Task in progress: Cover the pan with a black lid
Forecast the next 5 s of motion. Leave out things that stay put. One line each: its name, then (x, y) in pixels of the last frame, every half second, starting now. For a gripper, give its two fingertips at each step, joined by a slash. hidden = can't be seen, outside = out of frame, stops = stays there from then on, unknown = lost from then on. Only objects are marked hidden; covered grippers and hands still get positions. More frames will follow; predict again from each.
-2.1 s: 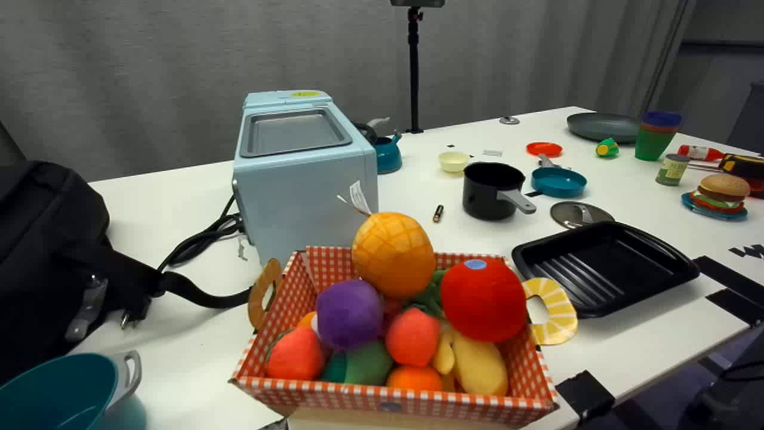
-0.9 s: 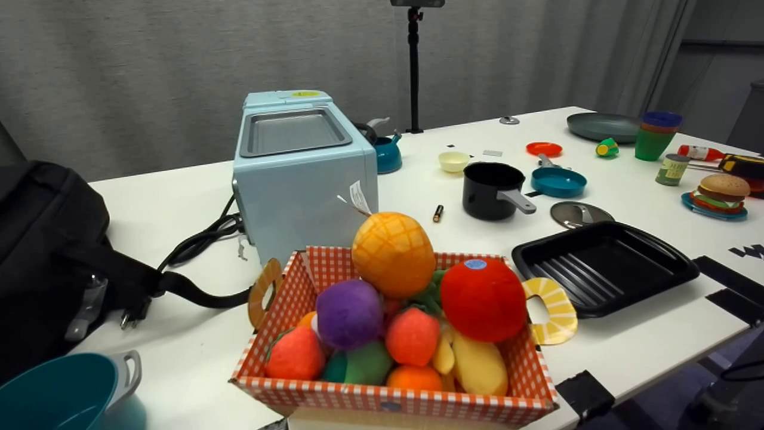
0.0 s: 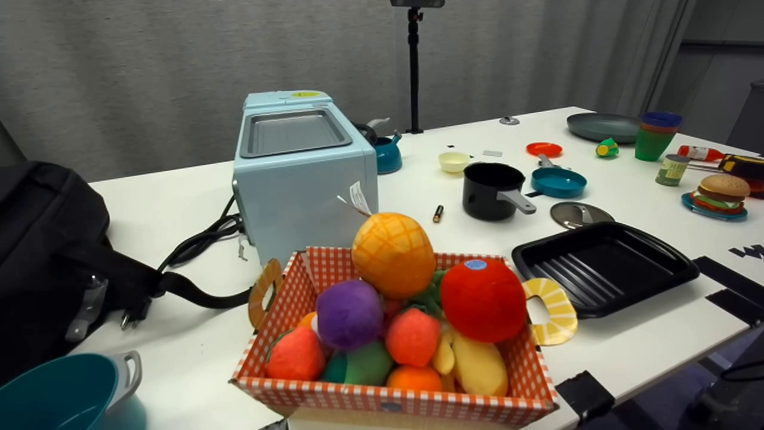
gripper: outside outside outside outside (751, 33)/(704, 38) (678, 69)/(631, 74) (652, 96)/(607, 102) (650, 94)/(606, 100) (645, 118)/(601, 125) (615, 160)/(571, 167) (611, 187)/(566, 193)

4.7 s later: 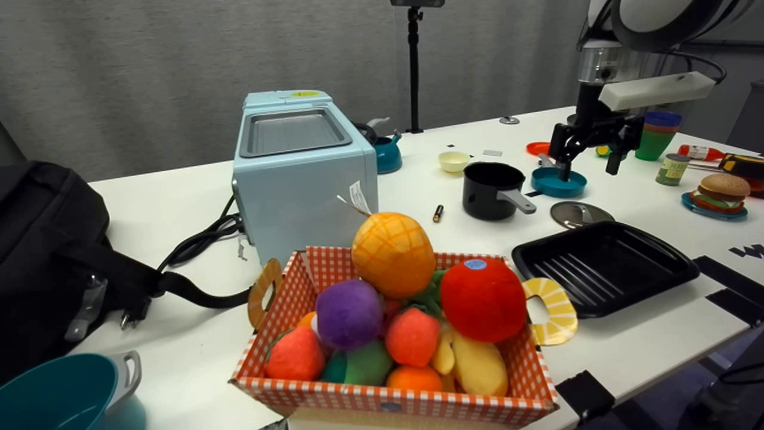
dark translucent lid: (583, 215) (583, 215) (583, 215) (582, 215) (574, 215) (573, 212) (574, 202) (581, 182) (579, 167) (564, 165) (555, 170)
gripper: (609, 175)/(565, 181) (611, 192)/(566, 197) (611, 202)/(565, 204) (609, 209)/(565, 212) (589, 209)/(565, 210) (576, 207)/(567, 207) (577, 193)/(569, 194) (587, 172)/(579, 172) (585, 161)/(576, 161) (568, 160)/(560, 160) (558, 166)/(551, 166)

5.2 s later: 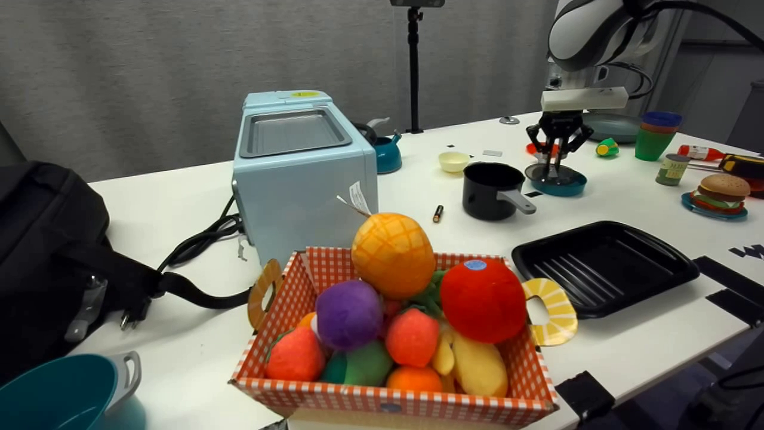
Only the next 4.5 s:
gripper: (556, 169)/(548, 169) (553, 168)/(546, 168) (555, 165)/(547, 164) (562, 169)/(555, 169) (574, 170)/(548, 170) (583, 155)/(542, 155) (592, 127)/(550, 127) (609, 106)/(566, 105) (636, 91)/(592, 88) (638, 92)/(594, 90)

